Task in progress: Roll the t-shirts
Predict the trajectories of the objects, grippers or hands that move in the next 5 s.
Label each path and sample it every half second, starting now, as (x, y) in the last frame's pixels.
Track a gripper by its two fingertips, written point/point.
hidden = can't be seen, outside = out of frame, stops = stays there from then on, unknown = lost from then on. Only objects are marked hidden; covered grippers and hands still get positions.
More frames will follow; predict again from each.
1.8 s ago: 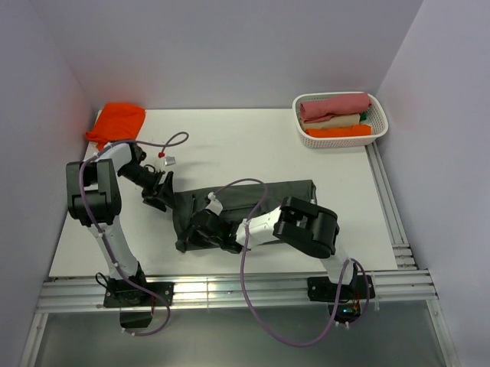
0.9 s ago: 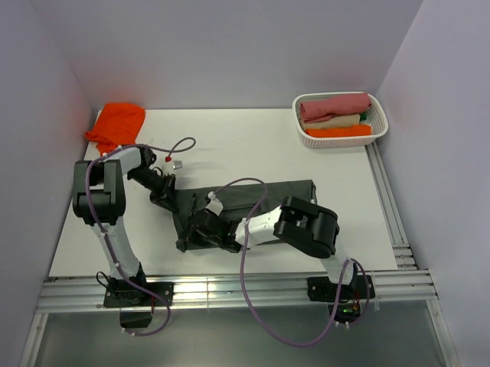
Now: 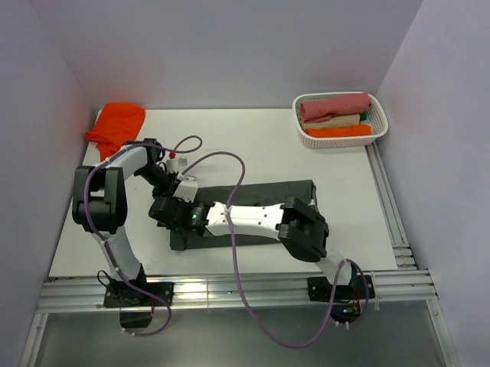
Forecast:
robot's left gripper: (179, 210)/(179, 210) (180, 208)/(180, 208) (179, 209)/(179, 209) (175, 201)/(184, 201) (172, 193)/(181, 193) (177, 212)/(186, 210) (190, 209)/(191, 209) (186, 207)/(186, 207) stops
robot's right gripper: (163, 217)/(176, 218) (173, 221)/(185, 222) (175, 221)/(184, 221) (181, 221)/(181, 221) (185, 221)/(185, 221) (184, 221)/(184, 221) (184, 221)/(184, 221) (183, 217)/(191, 221) (177, 217)/(180, 217) (181, 224)/(182, 224) (178, 232)/(188, 231)

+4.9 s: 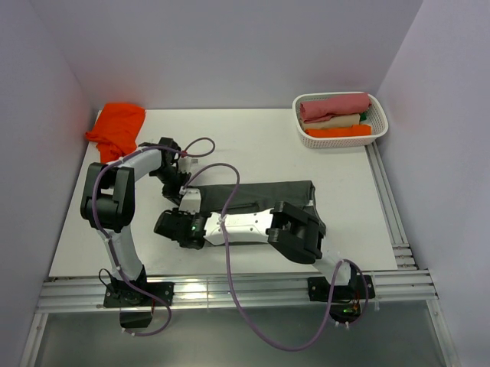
robot's left gripper: (186, 208)/(186, 208) (185, 206)/(186, 206) (181, 189)/(193, 190) (171, 192)/(182, 191) (180, 204)/(188, 202) (187, 206)/(187, 206) (183, 206)/(183, 206) (185, 206)/(185, 206) (185, 205)/(186, 205) (185, 181)/(197, 183) (177, 207)/(188, 206)
robot's right gripper: (179, 230)/(187, 230) (176, 234)/(185, 233) (182, 234)/(183, 234) (185, 235)/(186, 235) (186, 235)/(186, 235) (183, 231)/(187, 234) (175, 218)/(185, 220) (177, 219)/(187, 220) (181, 220)/(182, 220) (187, 221)/(188, 221) (187, 219)/(188, 219)

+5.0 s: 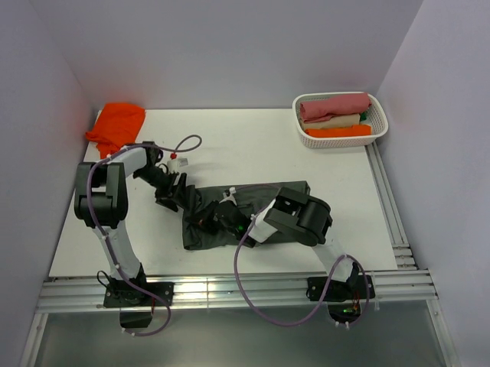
robot's left gripper: (178, 210)/(189, 208) (188, 209)/(188, 209) (187, 209)/(187, 209) (188, 209)/(188, 209) (187, 209)/(187, 209) (187, 209)/(187, 209) (187, 206)/(190, 207) (179, 198)/(188, 197) (189, 208)/(190, 208) stops
robot's right gripper: (187, 219)/(187, 219) (183, 215)/(188, 219) (177, 218)/(187, 221) (186, 233)/(198, 234) (178, 232)/(192, 232) (188, 238)/(190, 238) (197, 237)/(197, 237) (194, 237)/(194, 237) (191, 235)/(191, 235) (188, 227)/(197, 233) (185, 219)/(193, 220)

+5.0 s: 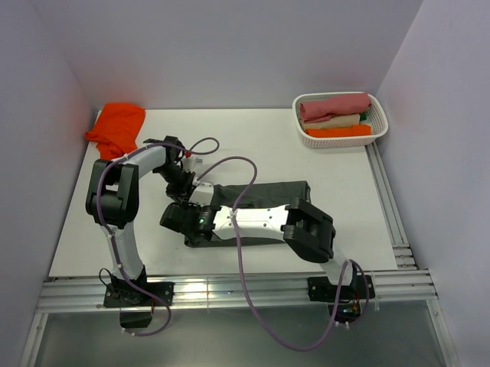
robot's left gripper: (190, 208)/(190, 208) (190, 208)/(190, 208) (190, 208)/(190, 208) (190, 207)/(190, 207) (190, 207)/(190, 207) (191, 208)/(191, 208) (192, 193)/(203, 194) (184, 197)/(194, 196) (191, 207)/(196, 206) (197, 208)/(197, 208) (197, 208)/(197, 208)
robot's right gripper: (185, 219)/(193, 220) (178, 216)/(185, 216) (189, 220)/(197, 219) (186, 218)/(196, 216) (185, 221)/(196, 219) (192, 224)/(194, 223) (200, 226)/(201, 226) (197, 222)/(198, 223) (192, 219)/(193, 220) (189, 216)/(197, 222) (192, 234)/(198, 236)

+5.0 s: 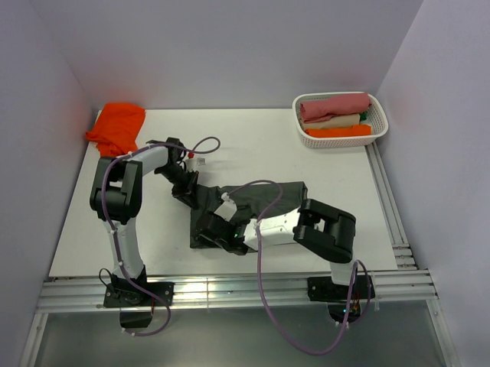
robot's left gripper: (197, 208)/(197, 208) (197, 208)/(197, 208) (197, 208)/(197, 208) (197, 208)/(197, 208) (197, 208)/(197, 208) (197, 208)/(197, 208) (196, 208)/(196, 208) (194, 188)/(206, 188) (189, 197)/(200, 197) (195, 208)/(203, 206) (201, 207)/(201, 207)
robot's right gripper: (193, 234)/(197, 236) (189, 240)/(202, 243) (181, 227)/(196, 228) (191, 215)/(204, 214) (188, 211)/(201, 210) (191, 214)/(202, 213) (195, 216)/(197, 216) (197, 216)/(199, 216) (202, 216)/(203, 217) (199, 217)/(200, 217) (195, 215)/(205, 220)

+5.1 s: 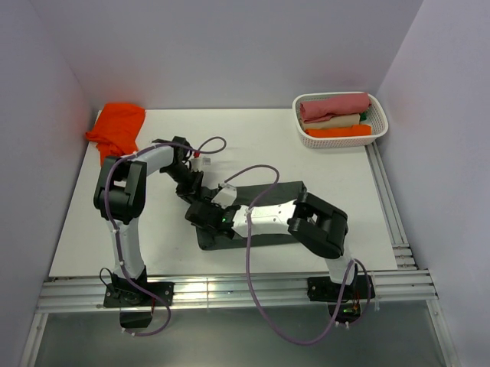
robot's left gripper: (200, 207)/(200, 207) (200, 207)/(200, 207) (201, 208)/(201, 208) (201, 208)/(201, 208) (201, 208)/(201, 208) (201, 208)/(201, 208) (201, 208)/(202, 208) (200, 201)/(208, 202) (196, 186)/(207, 185) (199, 205)/(209, 204) (208, 206)/(209, 206)
robot's right gripper: (197, 218)/(209, 222) (198, 233)/(212, 235) (203, 241)/(206, 241) (194, 240)/(206, 241) (188, 221)/(200, 220) (188, 214)/(198, 212) (198, 220)/(207, 219) (203, 224)/(205, 223) (208, 223)/(210, 224) (205, 220)/(206, 222) (203, 217)/(211, 222)

